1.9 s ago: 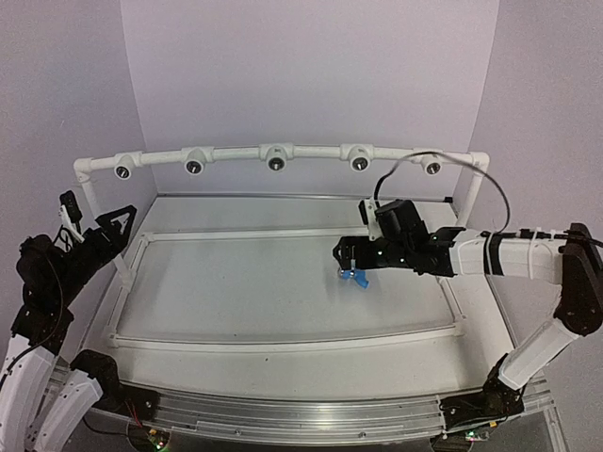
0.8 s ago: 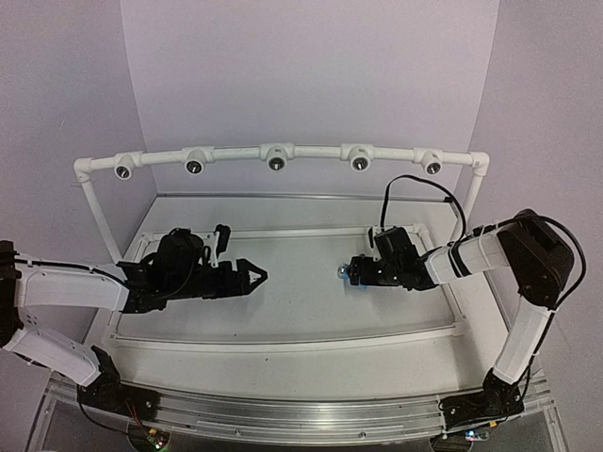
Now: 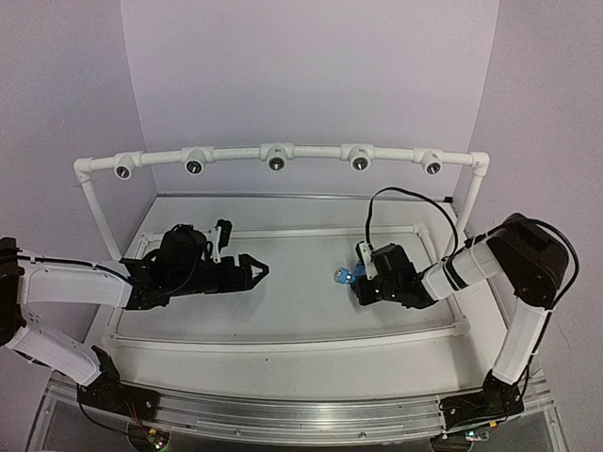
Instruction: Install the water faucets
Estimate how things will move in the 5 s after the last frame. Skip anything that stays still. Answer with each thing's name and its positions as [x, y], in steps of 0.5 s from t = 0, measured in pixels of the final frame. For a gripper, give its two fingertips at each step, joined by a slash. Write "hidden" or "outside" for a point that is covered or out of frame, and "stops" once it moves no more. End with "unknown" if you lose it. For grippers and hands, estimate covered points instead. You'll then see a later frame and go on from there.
blue faucet with chrome knob: [351, 276] [337, 266] [345, 267] [344, 271] [341, 274] [343, 267] [340, 263] [337, 259] [336, 256] [385, 225] hidden
left gripper: [269, 271]/[268, 267] [304, 281]/[303, 276] [299, 286]/[292, 243] [326, 297]/[334, 252] [333, 296]/[337, 262] [337, 283]/[334, 266] [334, 280]/[331, 268] [330, 278]/[327, 269] [327, 279]/[325, 265] [315, 241]/[309, 224] [312, 163]/[309, 152]
right gripper: [353, 287]/[357, 277] [345, 279]/[347, 274] [363, 280]/[365, 282] [363, 281]/[366, 284] [361, 285]/[364, 287] [357, 283]/[367, 271] [344, 279]/[359, 259] [331, 275]/[350, 247] [324, 269]/[340, 250] [377, 235]/[386, 224] [434, 207]/[439, 198]

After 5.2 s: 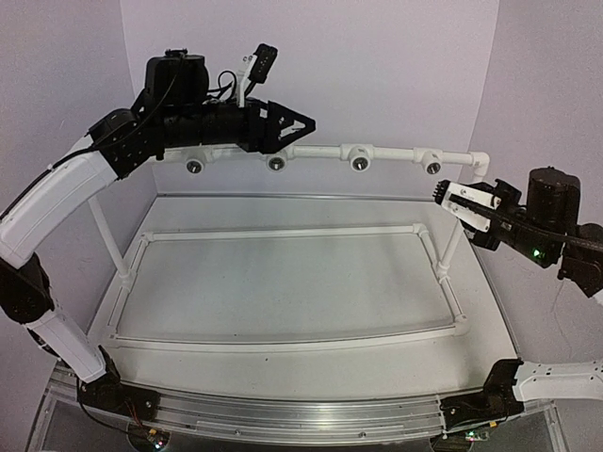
blue faucet with chrome knob: hidden hidden [427, 168] [426, 179] [425, 189] [424, 184] [423, 179] [422, 175] [426, 170] stops
left gripper: [316, 128]/[315, 121] [317, 134]/[317, 128] [318, 140]/[320, 134] [315, 140]/[317, 134] [314, 144]/[315, 136] [324, 164]/[320, 149] [334, 184]/[325, 163] [340, 218]/[328, 193] [350, 310]/[340, 284] [382, 320]/[373, 294] [390, 321]/[383, 299]
right gripper: [449, 202]/[452, 195] [441, 188]/[441, 183] [434, 175]/[429, 171] [432, 178]/[425, 179] [432, 184]/[425, 190] [431, 178]/[424, 184] [430, 172]/[423, 179] [429, 167]/[422, 174] [433, 163]/[425, 170] stops

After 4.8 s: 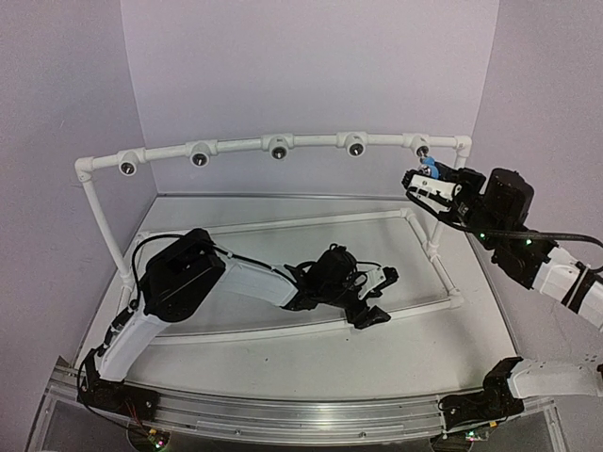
blue faucet with chrome knob: [429, 169] [429, 169] [426, 170] [424, 170] [422, 168] [419, 165] [417, 163] [415, 166] [413, 165] [412, 162] [414, 160]
left gripper: [390, 318]/[382, 294] [391, 324]/[385, 307] [389, 323]/[384, 309] stops
right gripper: [435, 162]/[428, 169] [434, 162]/[428, 169] [432, 162]/[425, 169] [430, 163]/[423, 169] [427, 160]/[421, 167] [425, 157]/[420, 165] [423, 155]/[418, 163] [419, 158]/[415, 166] [418, 156]/[413, 164] [416, 152]/[412, 161] [419, 151]/[414, 160]

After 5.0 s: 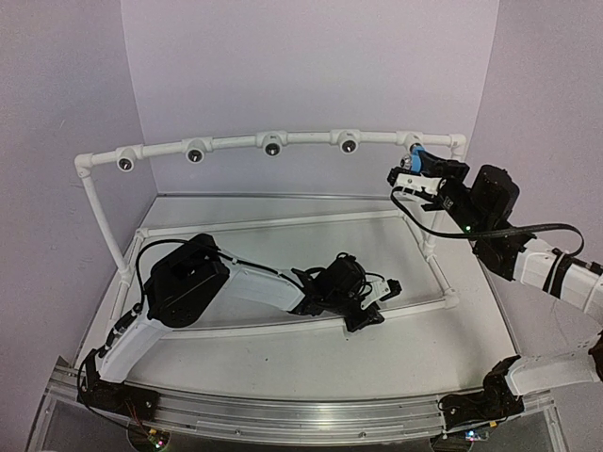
blue faucet with chrome knob: [415, 160] [412, 157] [412, 155] [413, 153] hidden hidden hidden [416, 148] [417, 146] [421, 145] [424, 145]
right gripper: [419, 151]/[415, 160] [416, 149]/[412, 157] [416, 149]/[411, 156] [417, 147]/[411, 154] [417, 147]/[409, 153] [417, 146]/[408, 152] [416, 146]/[406, 151] [417, 147]/[406, 149] [419, 149]/[408, 147] [421, 151]/[411, 146] [421, 153]/[414, 144]

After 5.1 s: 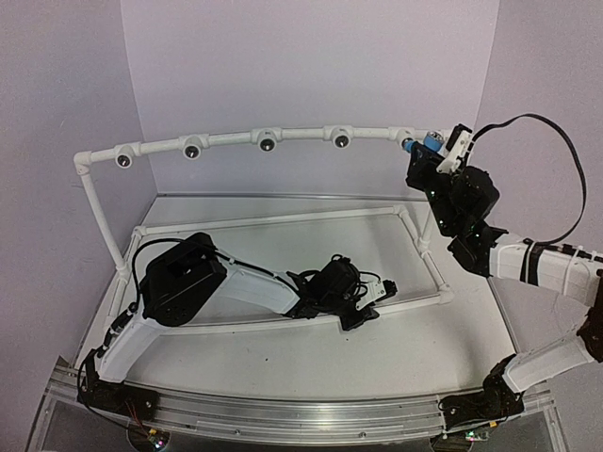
blue faucet with chrome knob: [425, 145] [426, 147] [424, 153] [420, 156] [426, 163] [433, 184] [419, 261] [416, 268] [412, 267] [408, 266] [397, 258]
left gripper: [379, 315]/[375, 304] [379, 315]/[375, 304] [379, 315]/[375, 304] [379, 315]/[375, 304] [382, 321]/[378, 309] [384, 326]/[381, 314] [384, 326]/[381, 314] [378, 322]/[368, 299] [374, 311]/[366, 291] [372, 298]/[369, 288] [364, 281]/[365, 276]
right gripper: [421, 153]/[415, 143] [417, 156]/[418, 141] [415, 158]/[421, 145] [413, 164]/[421, 148] [411, 172]/[423, 142] [420, 181]/[434, 142] [424, 190]/[425, 172] [415, 253]/[421, 236] [409, 274]/[416, 258] [405, 271]/[412, 258] [395, 263]/[401, 255]

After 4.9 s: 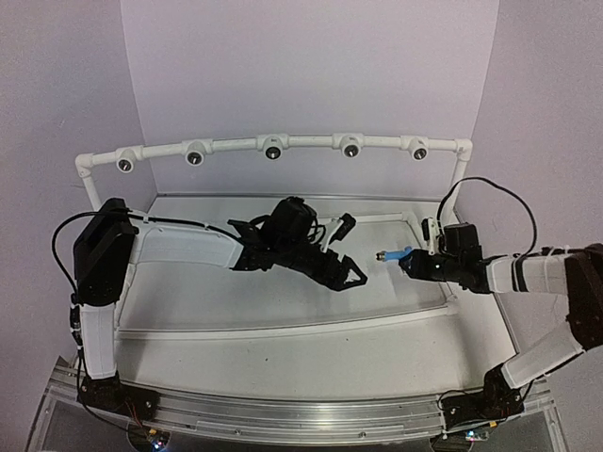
blue faucet with chrome knob: [399, 258] [386, 258] [373, 258] [364, 261] [365, 270] [366, 275] [369, 271] [374, 266] hidden hidden [434, 170]
left gripper: [366, 282]/[367, 278] [360, 276]/[359, 271] [354, 270]/[352, 264] [348, 268]/[347, 262] [345, 277]/[343, 266] [343, 282]/[341, 270] [343, 278]/[341, 266] [351, 284]/[346, 269] [368, 317]/[361, 298] [375, 333]/[367, 314] [368, 329]/[363, 316]
right gripper: [399, 264]/[404, 255] [383, 259]/[388, 254] [367, 255]/[372, 253] [355, 255]/[361, 254] [353, 263]/[361, 260] [351, 268]/[359, 269] [356, 265]/[359, 271] [376, 244]/[380, 246] [415, 195]/[422, 192] [437, 168]/[440, 166] [438, 165]/[430, 172]

